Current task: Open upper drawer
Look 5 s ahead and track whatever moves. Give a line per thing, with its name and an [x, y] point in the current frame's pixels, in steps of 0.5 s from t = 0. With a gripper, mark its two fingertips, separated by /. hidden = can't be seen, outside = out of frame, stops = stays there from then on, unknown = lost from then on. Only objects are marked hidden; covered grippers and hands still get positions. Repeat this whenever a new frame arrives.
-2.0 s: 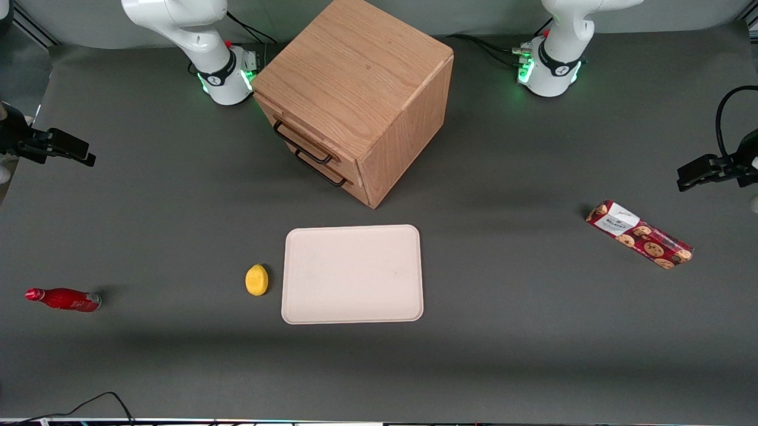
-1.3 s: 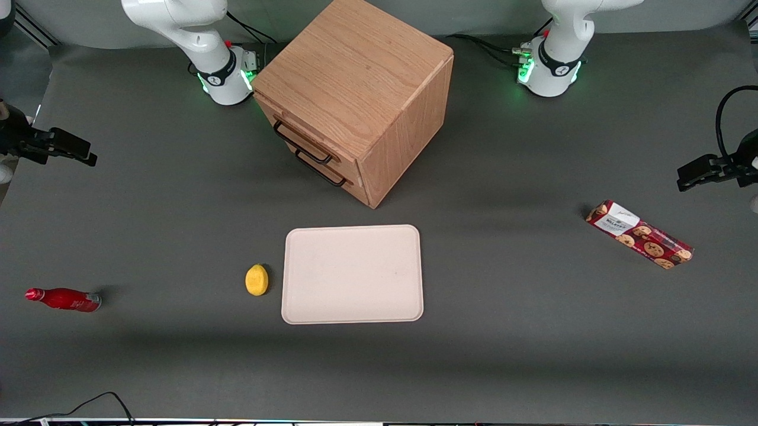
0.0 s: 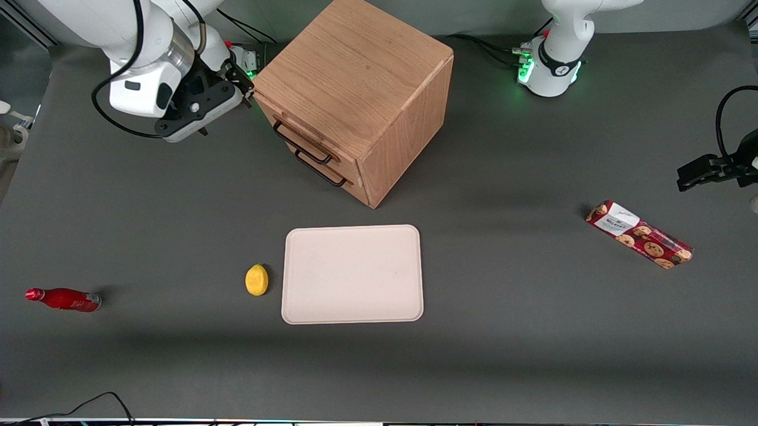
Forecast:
wooden upper drawer with black handle: [346, 104] [346, 104] [346, 104] [346, 104] [346, 104] [346, 104] [345, 106] [339, 112] [333, 119] [324, 127] [318, 134]
gripper: [206, 130]/[247, 105] [237, 147]/[271, 121] [254, 161]/[283, 134] [269, 169]/[295, 143] [282, 172]/[306, 146] [283, 172]/[306, 146] [282, 174]/[305, 148] [275, 180]/[298, 154] [272, 190]/[294, 163] [265, 201]/[285, 173] [260, 210]/[280, 182]

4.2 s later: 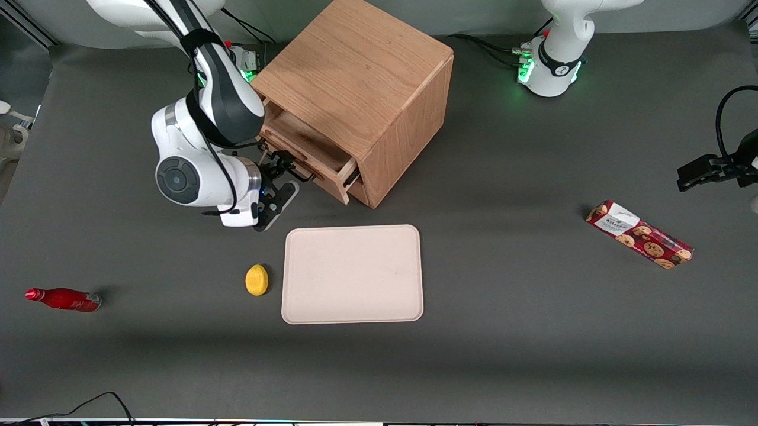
wooden upper drawer with black handle: [329, 122] [321, 130] [316, 136] [310, 143] [303, 151] [296, 158] [290, 164] [285, 169] stops
gripper: [270, 194]/[291, 166] [262, 205]/[283, 177] [258, 213]/[277, 184] [251, 220]/[270, 191] [243, 229]/[262, 200] [235, 238]/[254, 209] [228, 244]/[248, 214] [221, 249]/[240, 219] [218, 252]/[237, 222] [217, 255]/[236, 225] [203, 247]/[225, 215]

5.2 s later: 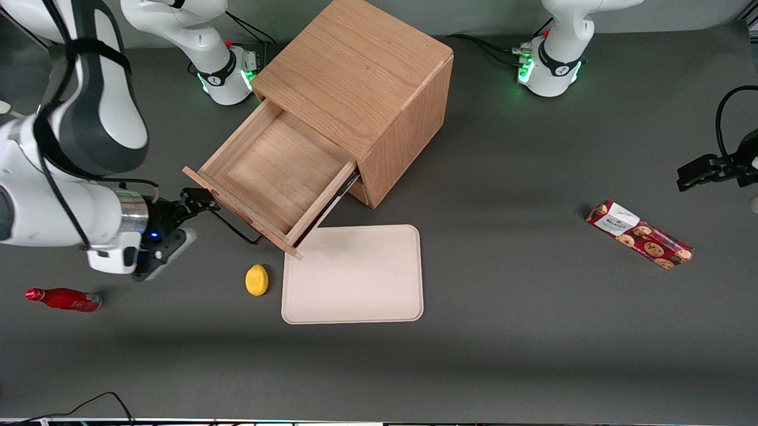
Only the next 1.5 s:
gripper: [189, 234]/[217, 207] [145, 203]/[187, 194] [93, 163]/[138, 161] [65, 165]/[109, 167]

